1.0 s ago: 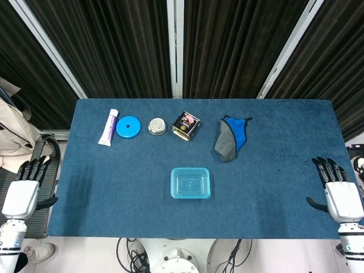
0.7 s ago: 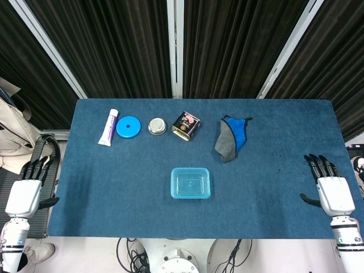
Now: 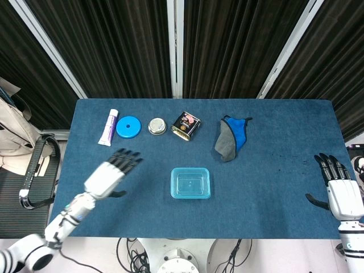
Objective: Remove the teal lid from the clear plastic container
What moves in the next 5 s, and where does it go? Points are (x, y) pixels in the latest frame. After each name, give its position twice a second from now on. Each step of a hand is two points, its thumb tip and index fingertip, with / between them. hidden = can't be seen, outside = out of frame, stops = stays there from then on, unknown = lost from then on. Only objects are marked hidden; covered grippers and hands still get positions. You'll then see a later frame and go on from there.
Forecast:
teal plastic lid: (191, 183) (191, 183) (192, 179) (193, 174) stops
clear plastic container: (191, 184) (191, 184) (192, 180) (193, 175) stops
left robot hand: (126, 192)/(143, 159) (177, 214)/(207, 190) (183, 196)/(206, 164) (180, 187)/(201, 155) (183, 188)/(204, 157) (187, 188)/(203, 159) (187, 189)/(202, 159) stops
right robot hand: (306, 195)/(315, 155) (311, 198)/(321, 159) (312, 197)/(322, 159) (310, 197)/(319, 158) (293, 197)/(300, 159) (246, 193)/(245, 157) (223, 193)/(217, 159) (211, 192)/(203, 159) (208, 192)/(200, 159) (207, 191)/(198, 157) (206, 190)/(197, 156)

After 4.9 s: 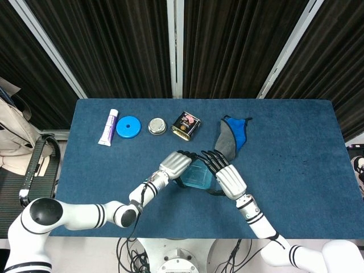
teal plastic lid: (193, 172) (193, 172) (195, 171) (197, 171) (197, 170) (197, 168) (201, 164) (214, 158) (251, 157) (257, 174) (254, 177)
left robot hand: (185, 188)/(200, 158) (186, 188)/(200, 158) (187, 189)/(201, 158) (186, 187)/(203, 154) (186, 186)/(202, 152) (183, 183)/(199, 149) (174, 176)/(186, 140) (156, 166)/(161, 129) (122, 160)/(121, 121) (99, 168)/(94, 130) (68, 179)/(60, 140)
right robot hand: (206, 191)/(197, 156) (205, 189)/(197, 156) (206, 187)/(198, 156) (207, 186)/(199, 164) (207, 182)/(202, 172) (207, 180)/(205, 175) (213, 175)/(211, 170) (226, 167)/(225, 162) (262, 169)/(261, 159) (271, 187)/(270, 156) (298, 193)/(302, 160)

